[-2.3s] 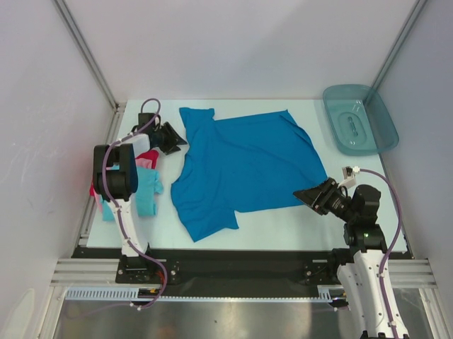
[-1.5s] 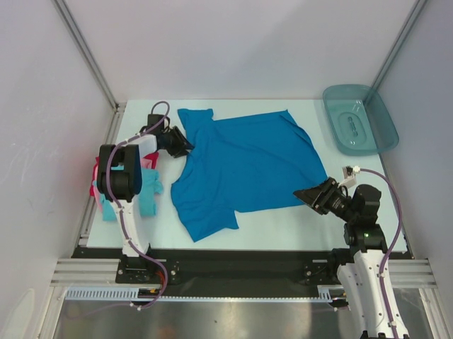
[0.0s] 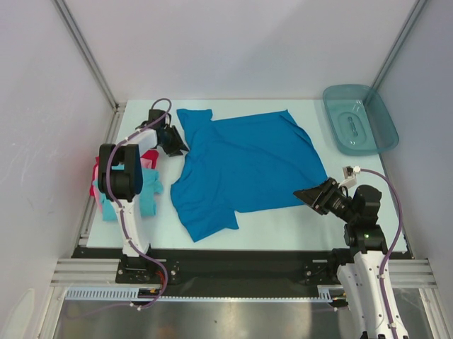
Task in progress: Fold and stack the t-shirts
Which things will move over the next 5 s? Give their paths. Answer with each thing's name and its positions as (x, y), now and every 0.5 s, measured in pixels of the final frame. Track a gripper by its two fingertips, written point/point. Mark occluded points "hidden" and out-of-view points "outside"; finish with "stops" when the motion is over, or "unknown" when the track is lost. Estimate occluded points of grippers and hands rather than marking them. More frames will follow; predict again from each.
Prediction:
robot's left gripper: (182, 154)/(187, 151) (182, 154)/(186, 151) (184, 155)/(188, 152) (186, 155)/(187, 155) (179, 154)/(179, 154) (169, 148)/(169, 148) (159, 146)/(168, 143) (164, 151)/(167, 150) (196, 147)/(204, 144) (209, 173)/(221, 172) (212, 187)/(221, 187)
robot's right gripper: (294, 192)/(297, 195) (294, 192)/(297, 195) (294, 192)/(297, 195) (294, 192)/(297, 195) (294, 192)/(297, 195) (294, 192)/(297, 195) (294, 192)/(297, 195) (297, 189)/(301, 193) (293, 157)/(300, 163) (290, 120)/(297, 127) (298, 114)/(307, 118)

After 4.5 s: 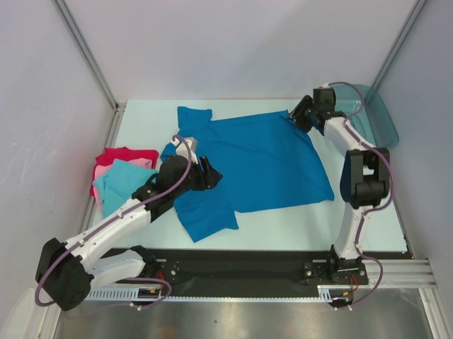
blue t-shirt: (240, 167) (240, 167) (240, 167) (240, 167) (241, 167) (241, 167) (245, 166) (249, 166) stops
robot's left gripper: (210, 176)/(222, 175) (213, 187)/(221, 188) (212, 186)/(219, 187) (207, 187)/(213, 188) (204, 185)/(210, 186) (204, 185)/(208, 186) (204, 186)/(208, 187) (203, 189)/(206, 190) (202, 189)/(208, 190) (210, 197)/(215, 197) (213, 202)/(224, 203)
robot's right gripper: (288, 117)/(295, 124) (300, 113)/(308, 118) (290, 127)/(298, 131) (289, 126)/(296, 130) (301, 130)/(303, 131) (303, 130)/(303, 130) (311, 131)/(311, 131) (321, 134)/(321, 134) (317, 118)/(326, 127) (333, 122)/(342, 132) (332, 180)/(339, 191)

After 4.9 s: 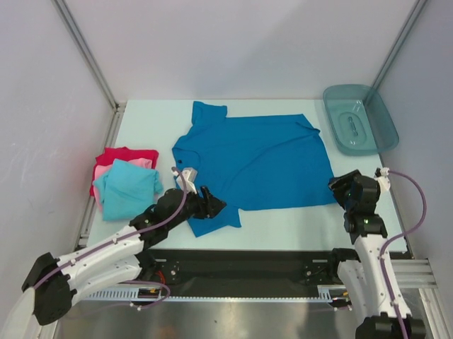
robot's left gripper: (213, 202)/(225, 203) (207, 214)/(216, 214) (202, 228)/(211, 228) (191, 234)/(201, 234) (189, 234)/(199, 233) (190, 232)/(200, 232) (195, 230)/(205, 229) (196, 229)/(205, 228) (198, 229)/(202, 229) (200, 228)/(200, 228) (197, 218)/(197, 218)
robot's right gripper: (332, 179)/(340, 190) (320, 199)/(328, 209) (319, 202)/(326, 213) (323, 202)/(329, 214) (329, 202)/(334, 214) (331, 199)/(335, 211) (334, 197)/(337, 209) (331, 191)/(333, 202) (330, 189)/(332, 199) (332, 193)/(332, 193) (334, 191)/(334, 191)

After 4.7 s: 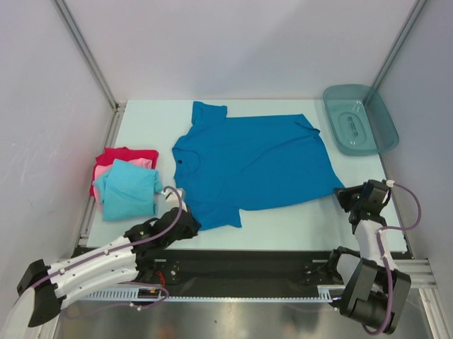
blue t-shirt: (250, 165) (248, 166) (246, 167) (246, 166) (247, 163) (247, 161) (248, 157) stops
robot's left gripper: (199, 224)/(199, 224) (191, 215)/(191, 215) (183, 214)/(183, 214) (185, 212)/(185, 212) (179, 201)/(179, 201) (185, 190)/(185, 190) (185, 178)/(185, 178) (185, 172)/(185, 172) (185, 170)/(185, 170) (177, 169)/(195, 164) (187, 142)/(202, 138)
robot's right gripper: (336, 189)/(336, 189) (334, 195)/(334, 195) (334, 199)/(334, 199) (335, 199)/(335, 199) (337, 196)/(337, 196) (333, 185)/(333, 185) (328, 180)/(328, 180) (328, 175)/(328, 175) (325, 169)/(325, 169) (321, 158)/(327, 171) (315, 126)/(323, 139)

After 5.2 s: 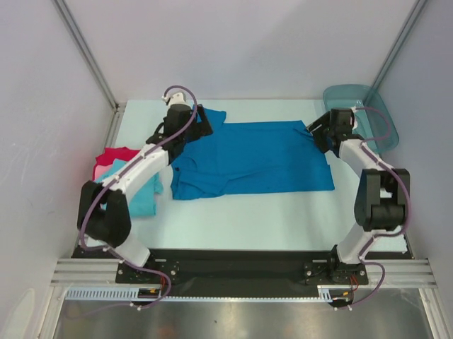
robot's left gripper: (189, 133)/(209, 126) (196, 119)/(203, 116) (203, 116)/(216, 109) (208, 99)/(224, 94) (190, 125)/(205, 116) (190, 125)/(205, 117) (190, 125)/(205, 117) (191, 128)/(206, 119) (192, 130)/(207, 121) (198, 128)/(202, 126) (198, 129)/(198, 129)
robot's right gripper: (306, 129)/(315, 142) (304, 108)/(314, 119) (296, 112)/(305, 123) (277, 98)/(288, 107) (308, 119)/(319, 130) (303, 120)/(313, 130) (292, 122)/(302, 131) (296, 124)/(307, 133) (301, 130)/(313, 138) stops

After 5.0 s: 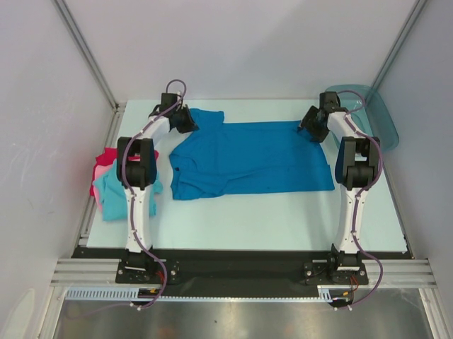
blue t-shirt: (248, 156) (248, 157) (248, 157) (248, 157) (248, 158) (248, 159) (248, 160) (248, 161) (248, 162) (248, 164) (248, 167)
robot's left gripper: (198, 129)/(198, 129) (198, 130)/(198, 130) (197, 127)/(197, 127) (197, 128)/(197, 128) (197, 129)/(197, 129) (197, 126)/(197, 126) (196, 126)/(196, 126) (193, 127)/(193, 127) (194, 131)/(194, 131) (191, 134)/(191, 134) (189, 146)/(189, 146)
robot's right gripper: (299, 132)/(311, 140) (295, 130)/(307, 138) (299, 127)/(311, 134) (303, 131)/(311, 135) (309, 134)/(309, 134) (308, 137)/(308, 137) (308, 130)/(308, 130) (313, 136)/(313, 136) (317, 134)/(317, 134) (324, 138)/(324, 138) (327, 157)/(327, 157)

